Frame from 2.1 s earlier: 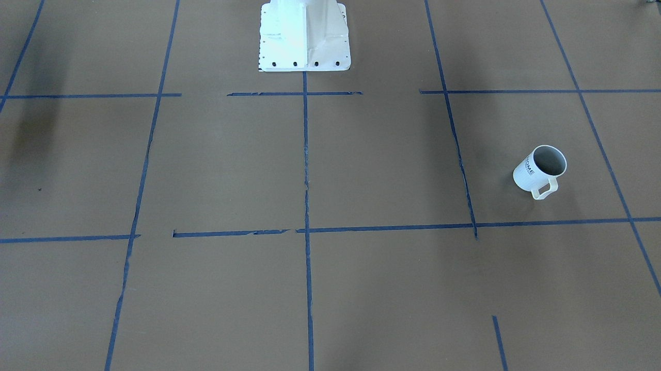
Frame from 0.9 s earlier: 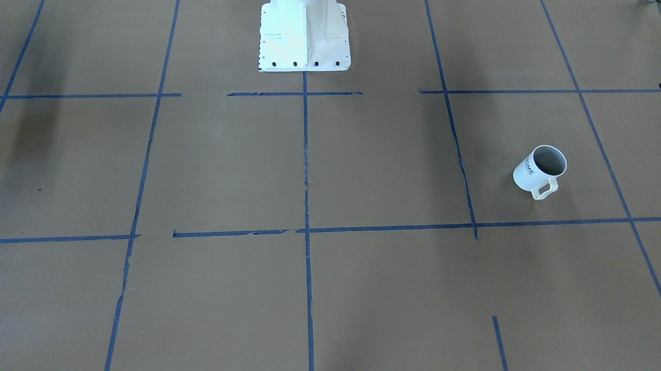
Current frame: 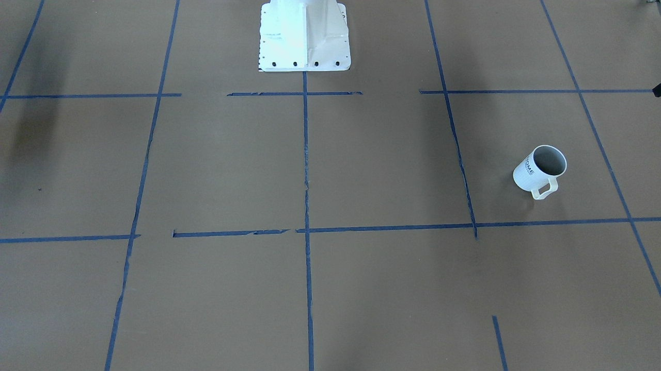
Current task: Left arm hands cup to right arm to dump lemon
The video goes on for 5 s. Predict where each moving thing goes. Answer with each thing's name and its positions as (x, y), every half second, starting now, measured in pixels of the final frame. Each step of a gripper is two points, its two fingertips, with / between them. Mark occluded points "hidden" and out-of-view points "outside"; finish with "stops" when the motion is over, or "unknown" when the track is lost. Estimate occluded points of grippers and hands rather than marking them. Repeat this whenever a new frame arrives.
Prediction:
white mug: (539, 171) (539, 171) (539, 171) (539, 171) (539, 171) (532, 170) (516, 167) (494, 162) (436, 149) (379, 137) (359, 133)
robot's left gripper: outside/(654, 95) (638, 124)/(604, 122) (591, 144)/(557, 147) (582, 153)/(549, 155) (577, 161)/(547, 163) (558, 164)/(554, 164) (542, 157)/(540, 157) (496, 144)/(495, 144) (436, 127)/(435, 127) (393, 120)/(392, 120) (376, 128)/(374, 128)
robot's right gripper: outside outside outside outside outside outside outside outside (74, 128)/(34, 151) (162, 126)/(120, 152) (253, 105)/(212, 129)

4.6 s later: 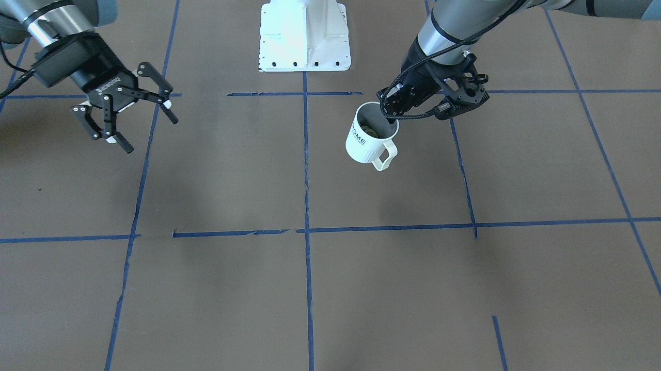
white mug: (371, 135) (357, 133) (344, 131) (331, 128) (321, 118) (312, 108) (304, 99) (302, 93) (301, 88) (300, 89) (269, 87)
yellow-green lemon: (370, 131) (356, 129) (343, 128) (330, 125) (321, 115) (311, 105) (304, 96) (302, 90) (299, 85) (299, 85) (268, 83)
robot's left gripper: (390, 120)/(389, 121) (374, 128)/(373, 128) (360, 121)/(358, 122) (340, 105)/(339, 105) (330, 96)/(328, 96) (324, 88)/(323, 89) (321, 82)/(319, 83) (319, 75)/(317, 76) (317, 71)/(315, 72) (329, 66)/(306, 74) (349, 47)/(309, 57)
robot's right gripper: (175, 125)/(133, 152) (263, 100)/(223, 123) (307, 80)/(269, 97) (317, 85)/(279, 101) (318, 84)/(280, 100) (320, 83)/(282, 99) (321, 85)/(282, 100) (320, 86)/(282, 101) (319, 92)/(282, 106) (317, 96)/(283, 109) (306, 97)/(272, 110)

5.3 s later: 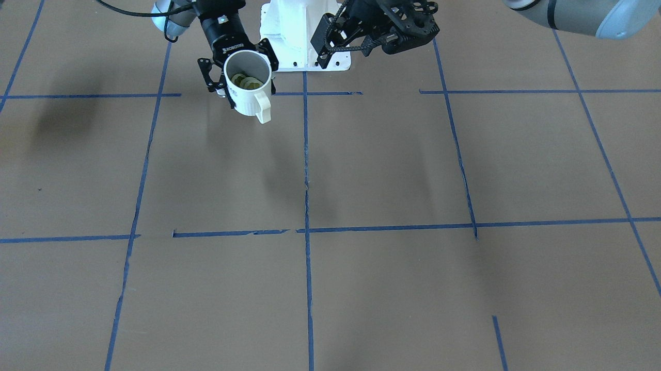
white mug: (249, 86) (167, 89) (88, 95) (20, 100) hidden hidden hidden hidden hidden hidden hidden
robot's left gripper: (361, 54)/(322, 65) (373, 65)/(335, 77) (376, 69)/(338, 83) (376, 72)/(339, 86) (375, 72)/(338, 86) (375, 71)/(338, 85) (373, 70)/(336, 83) (372, 69)/(335, 82) (373, 72)/(336, 85) (376, 75)/(338, 88) (378, 78)/(340, 91)
robot's right gripper: (271, 95)/(234, 108) (191, 97)/(154, 111) (89, 101)/(54, 115) (14, 109)/outside outside outside outside outside outside outside outside

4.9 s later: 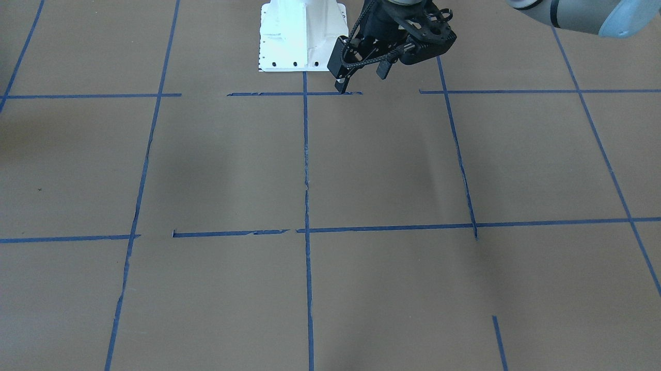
white mug: hidden hidden hidden hidden hidden (102, 127) (169, 137) (241, 146) (270, 138) (288, 133) (290, 134)
robot's left gripper: (378, 78)/(340, 90) (379, 79)/(341, 92) (380, 80)/(342, 93) (380, 81)/(343, 94) (382, 81)/(344, 94) (383, 82)/(346, 95) (400, 80)/(362, 91) (390, 82)/(351, 91) (363, 93)/(321, 105) (345, 97)/(304, 110) (332, 99)/(292, 112)
robot's right gripper: outside outside outside outside (41, 116)/(51, 132) (112, 127)/(103, 143) (203, 151)/(177, 162) (270, 157)/(234, 161) (301, 149)/(264, 151) (308, 147)/(272, 148) (309, 147)/(272, 147)

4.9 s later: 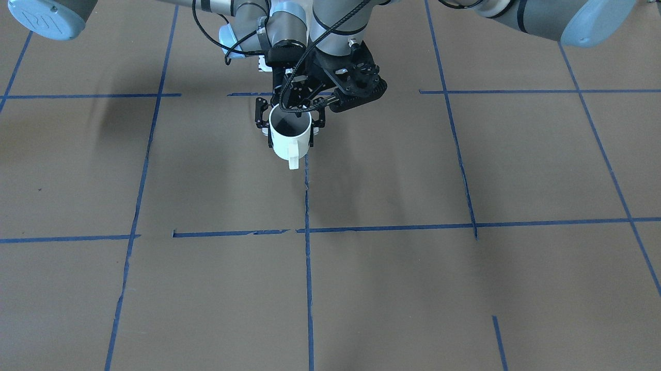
white mug: (290, 134) (289, 134) (288, 134) (288, 133) (287, 131) (286, 126) (285, 122) (332, 129) (399, 140) (499, 142) (540, 147)
robot's left gripper: (335, 100)/(294, 113) (327, 100)/(291, 111) (320, 109)/(294, 117) (316, 113)/(294, 120) (305, 116)/(303, 117) (301, 110)/(299, 111) (310, 106)/(308, 106) (353, 118)/(351, 119) (458, 130)/(455, 130) (528, 136)/(527, 136) (569, 142)/(567, 142)
robot's right gripper: (309, 147)/(272, 147) (309, 146)/(272, 147) (307, 147)/(270, 148) (306, 146)/(269, 147) (305, 145)/(267, 146) (292, 144)/(250, 145) (277, 143)/(234, 144) (270, 143)/(227, 147) (235, 156)/(191, 163) (169, 168)/(121, 180) (88, 159)/(39, 175)

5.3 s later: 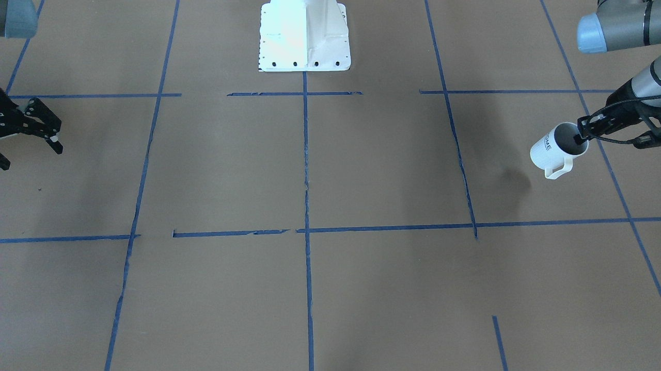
white mug: (558, 150) (557, 154) (551, 157) (543, 159) stops
robot's left gripper: (577, 142)/(576, 142) (579, 144)/(578, 144) (567, 150)/(565, 150) (568, 149)/(556, 151) (608, 122)/(576, 124) outside/(632, 103) outside/(658, 90) outside outside/(660, 88) stops
robot's right gripper: (60, 153)/(11, 168) (44, 143)/outside (45, 143)/outside (46, 145)/outside (36, 147)/outside outside outside outside outside outside outside

